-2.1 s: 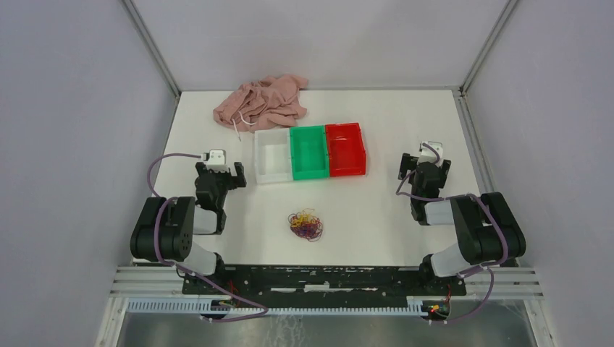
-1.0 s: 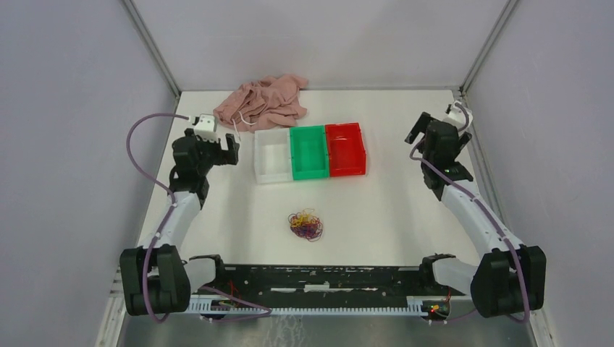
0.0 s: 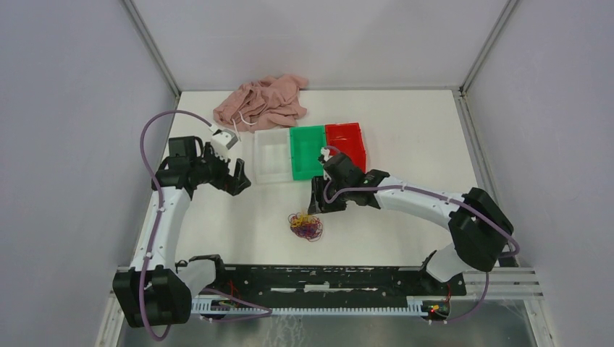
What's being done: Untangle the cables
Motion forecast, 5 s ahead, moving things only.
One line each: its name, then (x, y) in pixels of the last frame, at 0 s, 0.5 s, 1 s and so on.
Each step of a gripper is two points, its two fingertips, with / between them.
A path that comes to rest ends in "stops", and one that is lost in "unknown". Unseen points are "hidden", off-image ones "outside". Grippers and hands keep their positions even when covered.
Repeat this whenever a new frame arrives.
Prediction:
tangled bundle of colored cables: (306, 225) (306, 225) (306, 225) (306, 225) (306, 225) (306, 225) (306, 225) (306, 225) (305, 225) (288, 203) (284, 201)
thin yellow cable: (304, 220) (304, 220) (304, 220) (304, 220) (304, 220) (304, 220) (304, 220) (304, 219) (303, 219) (286, 199) (283, 197)
robot's left gripper: (230, 171)/(249, 183) (231, 172)/(250, 185) (232, 172)/(251, 185) (233, 172)/(252, 186) (232, 172)/(251, 186) (233, 172)/(251, 187) (233, 173)/(252, 188) (233, 173)/(252, 188) (234, 173)/(252, 188) (251, 177)/(264, 195) (271, 179)/(281, 200)
robot's right gripper: (309, 211)/(321, 210) (306, 209)/(314, 208) (308, 202)/(310, 202) (307, 202)/(320, 201) (307, 205)/(311, 205) (296, 195)/(308, 194) (306, 206)/(318, 207) (303, 208)/(313, 208) (307, 208)/(307, 208) (286, 185)/(286, 185) (279, 184)/(279, 184)

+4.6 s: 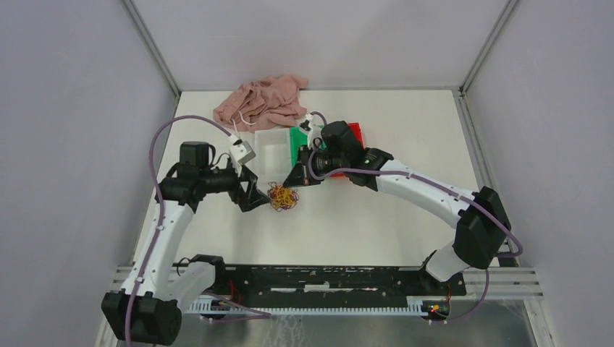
tangled bundle of colored cables: (283, 197) (284, 202) (284, 214) (281, 209) (278, 204) (281, 201) (288, 199) (295, 198) (298, 199) (300, 200) (292, 210)
thin yellow cable: (282, 194) (283, 198) (281, 205) (280, 202) (278, 198) (277, 193) (277, 186) (277, 179) (277, 179) (277, 180) (274, 184)
robot's left gripper: (258, 179)/(270, 198) (272, 179)/(282, 199) (276, 180)/(279, 183) (275, 177)/(275, 177) (278, 181)/(278, 181) (281, 180)/(281, 180) (282, 173)/(282, 173) (278, 163)/(278, 163) (271, 149)/(271, 149) (270, 152)/(270, 152) (275, 158)/(275, 158)
robot's right gripper: (284, 185)/(284, 185) (279, 183)/(279, 183) (279, 183)/(279, 183) (282, 188)/(289, 187) (291, 182)/(303, 180) (273, 194)/(287, 188) (271, 191)/(286, 186) (289, 206)/(306, 203) (312, 216)/(328, 214) (309, 206)/(324, 199) (291, 196)/(301, 184)

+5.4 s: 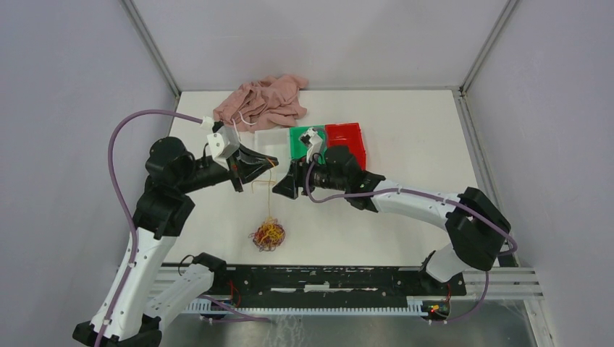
tangled bundle of colored cables: (269, 235) (289, 223) (287, 221) (283, 223) (285, 226) (293, 228) (300, 226) stops
thin yellow cable: (268, 195) (274, 190) (274, 189) (271, 187) (268, 174) (267, 148) (252, 125) (268, 138) (284, 152) (279, 145) (270, 133)
robot's left gripper: (278, 160)/(278, 160) (277, 161)/(277, 161) (277, 161)/(277, 161) (277, 161)/(277, 161) (272, 144)/(272, 144) (257, 109)/(257, 109) (222, 65)/(222, 65) (266, 104)/(266, 104) (273, 114)/(273, 114) (271, 100)/(271, 100) (261, 87)/(261, 87)
robot's right gripper: (273, 190)/(284, 183) (285, 203)/(296, 196) (296, 212)/(306, 200) (265, 208)/(270, 198) (266, 212)/(269, 208) (288, 218)/(293, 214) (299, 217)/(308, 211) (301, 200)/(313, 192) (317, 181)/(332, 176) (323, 178)/(338, 174) (324, 180)/(339, 176)

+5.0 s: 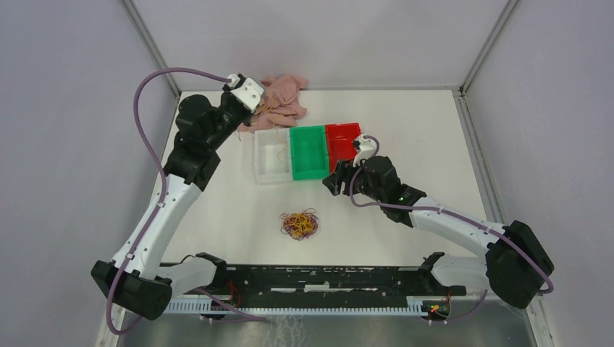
thin yellow cable: (270, 132) (275, 152) (275, 155) (276, 159) (276, 161) (276, 162) (275, 162) (274, 162) (274, 161) stops
robot's left gripper: (261, 86)/(261, 86) (267, 111)/(267, 111) (271, 133)/(271, 133) (273, 143)/(273, 143) (269, 134)/(281, 148) (264, 127)/(278, 144) (259, 133)/(273, 149) (250, 130)/(268, 145) (248, 152)/(262, 163) (250, 150)/(262, 159) (248, 142)/(265, 157)
robot's right gripper: (324, 180)/(339, 176) (326, 179)/(341, 176) (333, 175)/(349, 174) (335, 171)/(351, 170) (336, 169)/(352, 169) (337, 165)/(352, 166) (338, 159)/(353, 159) (344, 148)/(360, 150) (355, 148)/(368, 150) (359, 163)/(368, 165) (342, 166)/(353, 166)

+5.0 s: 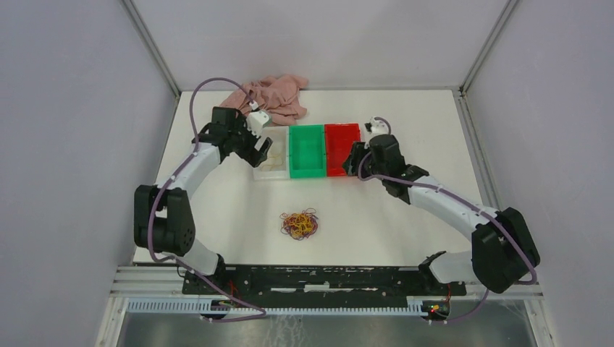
tangled bundle of colored cables: (299, 224) (299, 224) (299, 224) (300, 222) (289, 219) (286, 216) (290, 213) (289, 206) (288, 200) (302, 206) (296, 209)
robot's left gripper: (249, 142)/(266, 158) (246, 143)/(262, 162) (246, 154)/(260, 174) (248, 154)/(262, 175) (265, 172)/(273, 197) (279, 178)/(285, 203) (281, 177)/(287, 200) (287, 185)/(288, 189) (284, 182)/(285, 183) (284, 184)/(284, 184) (288, 183)/(291, 193)
robot's right gripper: (343, 165)/(354, 165) (304, 210)/(310, 207) (305, 216)/(309, 214) (303, 211)/(303, 211) (287, 193)/(287, 193) (283, 191)/(283, 191) (286, 182)/(286, 182) (285, 173)/(285, 173) (290, 171)/(290, 171) stops

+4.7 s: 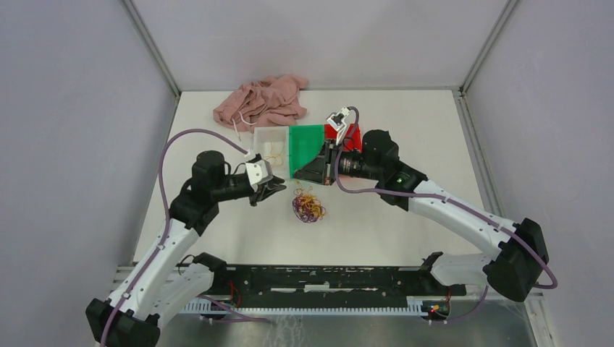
tangled bundle of colored cables: (308, 207) (294, 209) (298, 210) (297, 206) (295, 207) (294, 203) (296, 203) (295, 208) (292, 197) (293, 194) (300, 206)
robot's left gripper: (285, 181)/(286, 186) (288, 181)/(290, 189) (290, 180)/(294, 193) (292, 175)/(296, 182) (299, 173)/(299, 173) (299, 176)/(299, 176) (298, 173)/(298, 173) (298, 174)/(298, 174) (301, 172)/(301, 172) (300, 157)/(300, 157) (297, 146)/(297, 146)
robot's right gripper: (294, 174)/(294, 174) (294, 173)/(294, 173) (291, 175)/(291, 175) (290, 176)/(290, 176) (295, 176)/(299, 173) (303, 177)/(312, 173) (313, 181)/(319, 173) (300, 183)/(311, 178) (286, 189)/(297, 185) (293, 200)/(304, 198) (307, 210)/(310, 209)

